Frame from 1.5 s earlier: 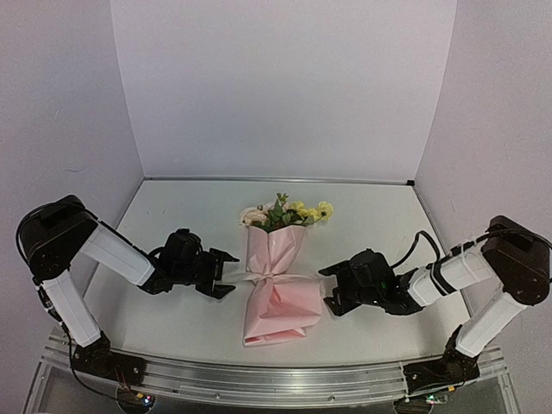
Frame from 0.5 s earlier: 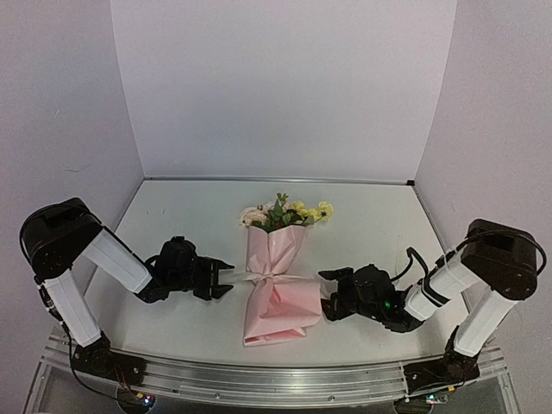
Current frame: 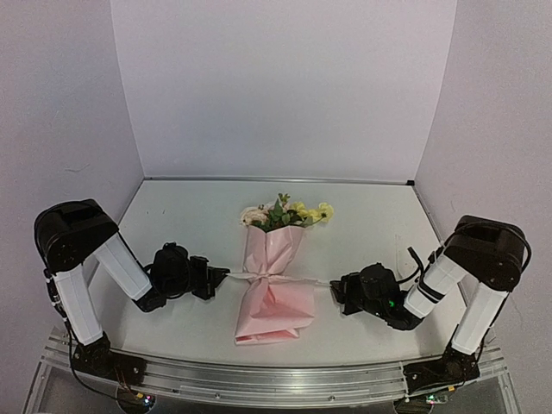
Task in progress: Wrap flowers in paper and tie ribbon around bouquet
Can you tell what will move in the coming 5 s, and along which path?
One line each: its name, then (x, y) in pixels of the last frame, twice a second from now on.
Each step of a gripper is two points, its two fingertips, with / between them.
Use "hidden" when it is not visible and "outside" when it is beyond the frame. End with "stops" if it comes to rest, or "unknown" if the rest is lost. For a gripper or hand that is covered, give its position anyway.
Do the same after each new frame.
pink-wrapped flower bouquet: (277, 273) (275, 271) (274, 270) (271, 269) (268, 269) (265, 269) (264, 269) (269, 268) stops
cream ribbon: (273, 279) (273, 277) (273, 275) (275, 275) (281, 279) stops
left gripper: (230, 271)/(229, 273) (224, 271)/(223, 273) (218, 270)/(217, 273) (215, 272)/(213, 275) (215, 277)/(214, 280) (218, 281)/(216, 284) (228, 282)/(225, 286) (242, 279)/(239, 283) (247, 277)/(244, 281) (247, 277)/(244, 281) (233, 265)/(231, 269)
right gripper: (330, 282)/(331, 285) (336, 274)/(338, 279) (342, 267)/(344, 272) (328, 264)/(332, 274) (282, 270)/(291, 289) (258, 275)/(270, 300) (265, 279)/(274, 303) (284, 270)/(280, 296) (281, 261)/(274, 284) (274, 285)/(275, 309) (271, 279)/(273, 298)

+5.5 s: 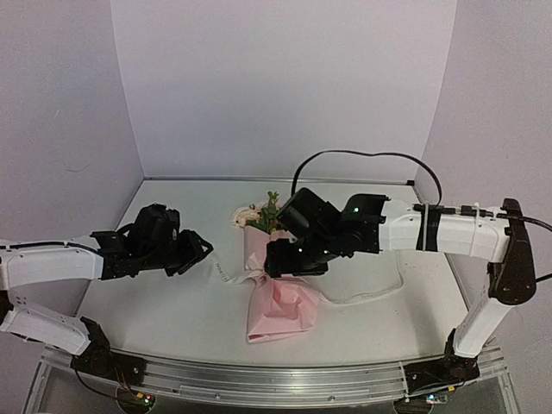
cream ribbon: (285, 279) (269, 275) (269, 275) (269, 276) (270, 279) (271, 279) (271, 279) (271, 279) (271, 279) (277, 277) (285, 278)
left gripper: (213, 248)/(211, 251) (183, 237)/(171, 249) (200, 227)/(186, 238) (213, 244)/(204, 253) (211, 260)/(204, 266) (203, 254)/(194, 260) (193, 246)/(184, 254) (193, 243)/(183, 252) (192, 237)/(181, 246) (195, 216)/(188, 223) (207, 220)/(206, 223)
right gripper: (267, 263)/(268, 273) (199, 245)/(205, 260) (206, 240)/(211, 254) (206, 250)/(212, 264) (207, 270)/(214, 284) (199, 271)/(208, 288) (195, 263)/(203, 281) (200, 270)/(207, 288) (199, 269)/(206, 286) (214, 245)/(220, 261) (226, 240)/(234, 258)

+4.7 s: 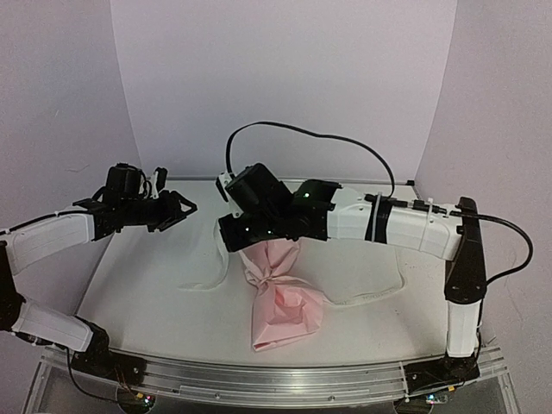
left gripper: (198, 207)/(195, 210) (216, 230)/(215, 234) (235, 246)/(234, 252) (244, 253)/(242, 257) (249, 253)/(246, 257) (250, 244)/(246, 249) (254, 229)/(250, 236) (246, 219)/(244, 226) (235, 211)/(233, 216) (225, 212)/(224, 217) (216, 217)/(216, 221)
right gripper: (220, 224)/(226, 242) (231, 253)/(241, 271) (239, 254)/(247, 272) (244, 250)/(252, 268) (247, 252)/(255, 268) (252, 258)/(257, 268) (247, 268)/(252, 276) (232, 262)/(236, 271) (227, 269)/(232, 276) (222, 260)/(227, 267) (213, 242)/(217, 250)

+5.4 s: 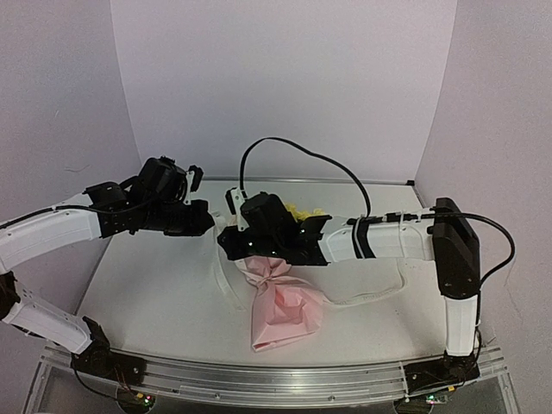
left gripper: (215, 221)/(214, 225) (206, 230)/(205, 235) (217, 234)/(216, 237) (246, 247)/(245, 251) (255, 256)/(254, 260) (258, 258)/(257, 263) (262, 256)/(260, 260) (273, 253)/(272, 256) (290, 251)/(288, 254) (295, 257)/(292, 260) (299, 263)/(296, 267)
right gripper: (217, 239)/(221, 246) (222, 245)/(225, 252) (248, 262)/(251, 273) (271, 248)/(273, 257) (274, 248)/(276, 256) (281, 249)/(283, 257) (288, 252)/(290, 260) (299, 254)/(300, 262) (318, 258)/(321, 265) (346, 273)/(355, 283) (374, 288)/(389, 301)

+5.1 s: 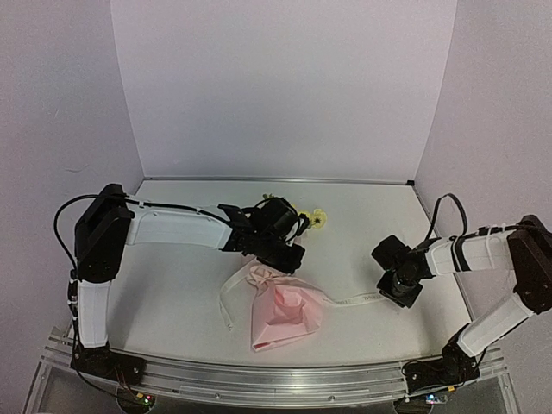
cream ribbon: (290, 283) (284, 278) (277, 273) (272, 269) (271, 271) (270, 275) (264, 279) stops
left gripper: (300, 265)/(297, 268) (301, 267)/(299, 271) (303, 270)/(301, 273) (304, 275)/(302, 278) (295, 268)/(292, 272) (266, 252)/(264, 257) (250, 244)/(247, 250) (246, 246)/(244, 251) (252, 268)/(250, 272) (254, 287)/(251, 291) (256, 286)/(253, 290)
right gripper: (381, 292)/(398, 305) (344, 261)/(357, 272) (305, 228)/(312, 235) (274, 207)/(278, 212) (266, 216)/(270, 220) (255, 235)/(259, 240) (245, 257)/(250, 261) (268, 269)/(273, 276) (289, 276)/(293, 284) stops

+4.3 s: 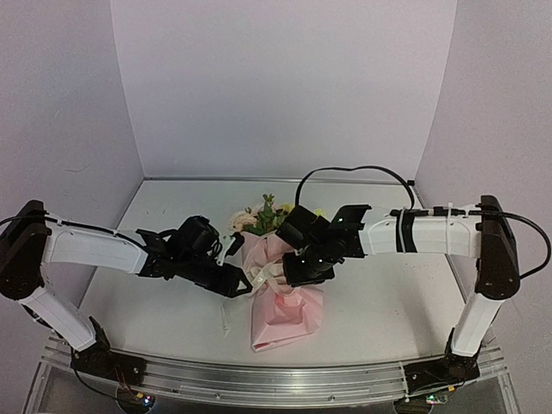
cream ribbon: (260, 281) (262, 280) (263, 280) (262, 278) (266, 274) (267, 267) (267, 261) (267, 264) (265, 270) stops
left gripper: (253, 287)/(250, 292) (255, 286)/(253, 291) (258, 286)/(255, 290) (263, 269)/(261, 273) (276, 247)/(274, 250) (282, 219)/(280, 222) (290, 203)/(289, 207) (291, 217)/(289, 221) (280, 237)/(278, 241) (272, 238)/(271, 242) (265, 238)/(263, 242)
right gripper: (286, 277)/(291, 285) (287, 276)/(291, 284) (288, 275)/(291, 283) (286, 272)/(289, 279) (290, 256)/(293, 263) (291, 246)/(294, 253) (292, 239)/(294, 246) (292, 235)/(295, 242) (291, 234)/(292, 241) (287, 230)/(289, 237) (283, 226)/(285, 234)

